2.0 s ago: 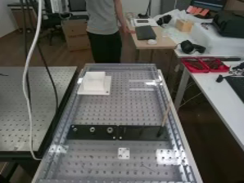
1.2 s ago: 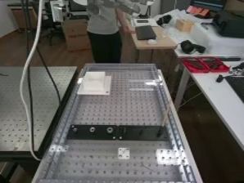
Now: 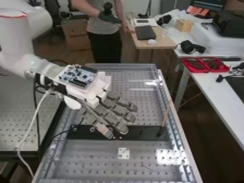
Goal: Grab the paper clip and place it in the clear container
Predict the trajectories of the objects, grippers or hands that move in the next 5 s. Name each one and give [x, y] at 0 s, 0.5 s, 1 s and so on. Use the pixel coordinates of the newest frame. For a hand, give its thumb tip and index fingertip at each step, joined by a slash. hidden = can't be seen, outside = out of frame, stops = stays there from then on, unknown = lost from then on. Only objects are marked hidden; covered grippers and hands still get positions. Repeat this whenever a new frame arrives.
five-fingered robot hand: [117, 102]/[136, 110] [124, 132]/[136, 150] [131, 138]/[148, 160] [135, 140]/[157, 163] [137, 140]/[159, 163] [138, 140]/[161, 162] [139, 141]/[161, 162] [140, 141]/[162, 163] [138, 143]/[160, 165] [137, 145]/[159, 166] [136, 146]/[158, 167]
human hand in black glove on the left: [117, 19]/[122, 22] [120, 23]/[126, 27] [123, 25]/[129, 29] [125, 27]/[131, 31] [126, 28]/[132, 32] [127, 29]/[132, 33] [127, 30]/[132, 34] [127, 30]/[133, 34] [125, 32]/[132, 35] stops

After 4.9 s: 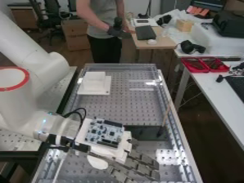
five-fingered robot hand: [136, 146]/[158, 167] [136, 146]/[158, 167] [137, 145]/[158, 166] [138, 145]/[159, 166] [139, 143]/[161, 164] [139, 141]/[162, 161] [140, 133]/[163, 151] [142, 102]/[163, 114] [145, 72]/[163, 76] [148, 50]/[164, 49] [150, 63]/[163, 66]
human hand in black glove on the left: [125, 32]/[132, 36] [125, 32]/[132, 36] [125, 32]/[132, 36] [126, 32]/[132, 36] [126, 31]/[133, 34] [127, 28]/[133, 31] [127, 24]/[134, 27] [127, 19]/[134, 21] [128, 13]/[134, 15] [128, 10]/[134, 11] [129, 15]/[135, 17]

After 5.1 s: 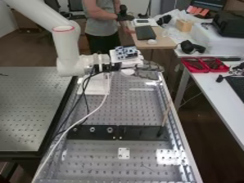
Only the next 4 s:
five-fingered robot hand: [150, 66]/[163, 69] [153, 69]/[165, 74] [153, 68]/[164, 73] [151, 65]/[163, 70] [143, 50]/[161, 55] [130, 41]/[153, 49] [126, 38]/[150, 46] [125, 36]/[149, 43] [124, 35]/[148, 40]
human hand in black glove on the left: [129, 16]/[135, 17] [130, 17]/[135, 19] [129, 16]/[135, 18] [127, 11]/[133, 13] [124, 2]/[129, 4] outside outside outside outside
bare human hand on the right: [126, 33]/[135, 32] [126, 33]/[135, 32] [126, 33]/[135, 32] [128, 33]/[137, 32] [136, 35]/[144, 33] [137, 35]/[145, 32] stops

